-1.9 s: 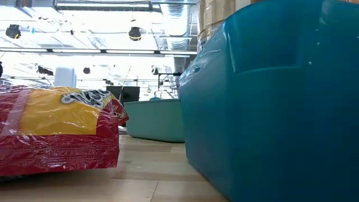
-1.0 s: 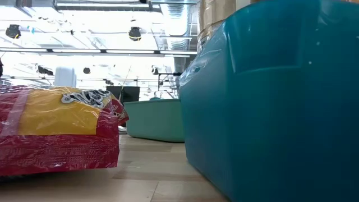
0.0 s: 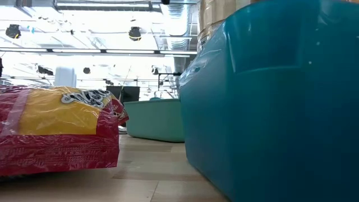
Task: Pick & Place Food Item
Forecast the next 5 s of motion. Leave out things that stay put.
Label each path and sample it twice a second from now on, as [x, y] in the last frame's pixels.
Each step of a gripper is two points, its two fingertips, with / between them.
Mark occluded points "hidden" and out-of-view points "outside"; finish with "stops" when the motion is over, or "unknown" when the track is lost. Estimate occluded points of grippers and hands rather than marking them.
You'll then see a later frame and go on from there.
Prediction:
metal serving spoon: hidden hidden hidden hidden hidden hidden hidden [163, 53] [161, 66] [162, 81] [163, 88]
robot's left gripper: outside outside outside outside outside outside outside [158, 24]/[158, 24] [149, 47]/[149, 47] [152, 68]/[152, 67] [156, 71]/[157, 71]
robot's right gripper: outside outside outside outside outside outside outside outside outside/[226, 2] stops

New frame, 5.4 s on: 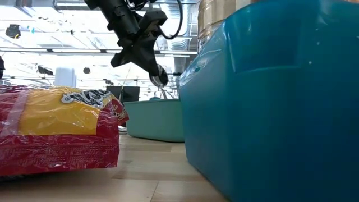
metal serving spoon: [163, 91] [165, 94] [169, 98] hidden hidden hidden hidden hidden hidden hidden hidden
robot's left gripper: [157, 75]/[157, 75] [156, 77]/[157, 76] [155, 78]/[158, 76] [160, 74]/[163, 72] [170, 67]/[170, 67] [195, 32]/[195, 32] [198, 16]/[198, 16] [195, 17]/[195, 17] [186, 35]/[186, 35] [196, 15]/[196, 15] [214, 4]/[214, 4]
robot's right gripper: outside/[228, 5] outside/[228, 5] outside/[228, 5] outside/[228, 5] outside/[227, 6] [228, 4]/[226, 10] outside [240, 7]/[240, 7] [247, 48]/[247, 48] [249, 61]/[249, 61] [249, 61]/[249, 61]

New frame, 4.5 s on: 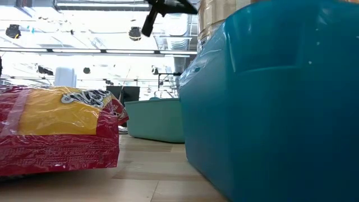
robot's left gripper: [197, 13]/[197, 13] [216, 6]/[216, 6] [215, 44]/[215, 44] [212, 82]/[212, 82] [208, 101]/[208, 101] [206, 105]/[206, 105] [210, 102]/[210, 102] [217, 92]/[217, 92] [211, 116]/[211, 116] stops

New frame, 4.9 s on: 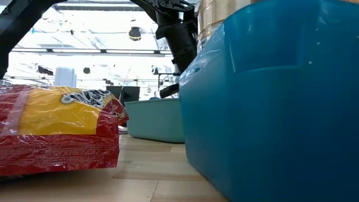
robot's left gripper: [210, 116]/[210, 116] [205, 118]/[213, 116] [198, 127]/[207, 125] [202, 126]/[210, 123] [201, 126]/[209, 124] [194, 134]/[202, 133] [196, 134]/[200, 133] [197, 134]/[199, 133] [202, 132]/[203, 132] [206, 121]/[206, 121] [199, 71]/[200, 70]

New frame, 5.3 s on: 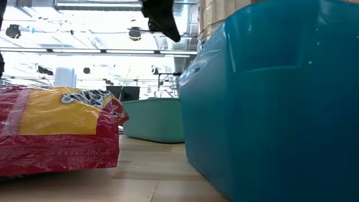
metal serving spoon: [170, 34] [163, 38] [150, 66] [149, 85] [152, 98] [154, 105] stops
robot's left gripper: [178, 44]/[178, 43] [165, 48]/[164, 48] [145, 71]/[144, 71] [149, 89]/[147, 90] [147, 111]/[146, 112] [156, 107]/[154, 108] [158, 106]/[154, 108] [163, 96]/[155, 100] [162, 95]/[155, 99] [163, 70]/[160, 72] [152, 30]/[155, 27]

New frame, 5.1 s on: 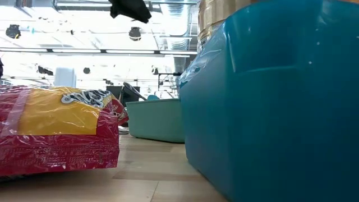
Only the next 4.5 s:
robot's left gripper: [149, 24]/[151, 20] [138, 9]/[140, 6] [129, 20]/[131, 17] [100, 56]/[101, 53] [95, 77]/[94, 76] [87, 94]/[85, 93] [92, 111]/[90, 110] [93, 125]/[90, 126] [92, 127]/[89, 128] [85, 134]/[82, 135]

